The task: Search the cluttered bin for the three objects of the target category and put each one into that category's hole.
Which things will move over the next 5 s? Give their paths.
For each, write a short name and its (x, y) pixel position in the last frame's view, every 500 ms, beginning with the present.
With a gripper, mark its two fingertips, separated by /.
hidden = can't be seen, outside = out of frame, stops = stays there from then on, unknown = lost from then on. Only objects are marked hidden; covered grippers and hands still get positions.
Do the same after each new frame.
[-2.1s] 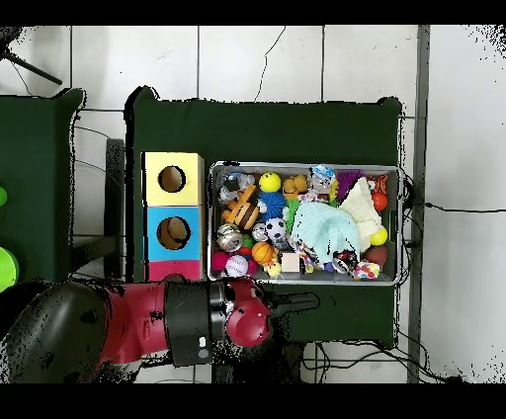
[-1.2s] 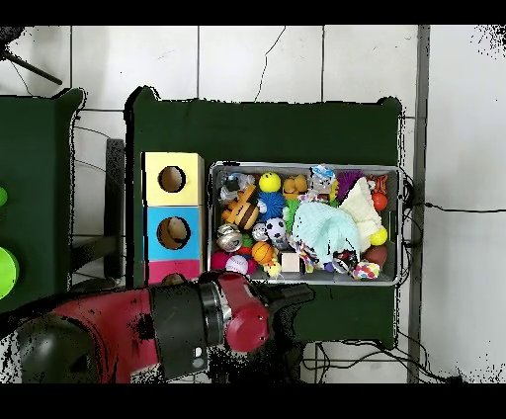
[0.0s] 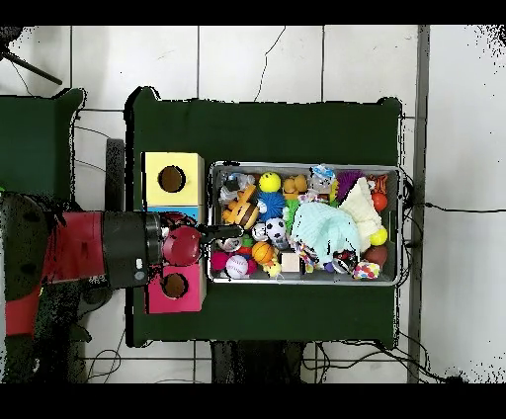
gripper: (239, 228)/(239, 228) (235, 228)/(235, 228) (225, 229)/(225, 229) (221, 232)/(221, 232) (217, 235)/(217, 235) (213, 238)/(213, 238) (212, 250)/(212, 250) (275, 268)/(275, 268) (339, 308)/(339, 308) (343, 328)/(343, 328) (316, 319)/(316, 319)

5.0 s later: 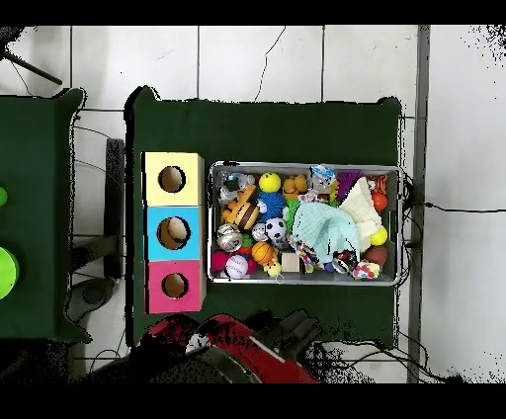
gripper: (314, 320)/(314, 320) (229, 370)/(229, 370) outside (230, 393)/(230, 393) (254, 355)/(254, 355) (270, 309)/(270, 309) (278, 290)/(278, 290) (264, 303)/(264, 303) (263, 301)/(263, 301) (256, 311)/(256, 311) (255, 324)/(255, 324)

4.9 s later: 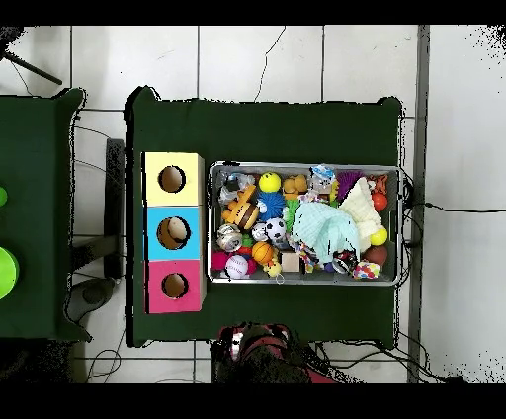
gripper: (252, 322)/(252, 322) (263, 332)/(263, 332) (262, 327)/(262, 327) (243, 346)/(243, 346) (235, 357)/(235, 357) (239, 352)/(239, 352) (250, 359)/(250, 359) (247, 333)/(247, 333) (234, 331)/(234, 331) (222, 333)/(222, 333) (217, 323)/(217, 323)

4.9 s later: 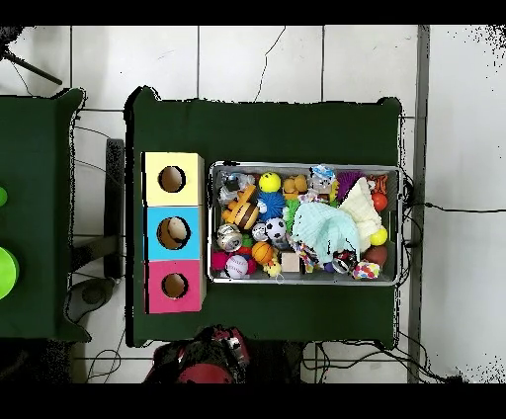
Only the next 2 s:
gripper: (218, 324)/(218, 324) (212, 321)/(212, 321) (210, 320)/(210, 320) (207, 317)/(207, 317) (208, 311)/(208, 311)

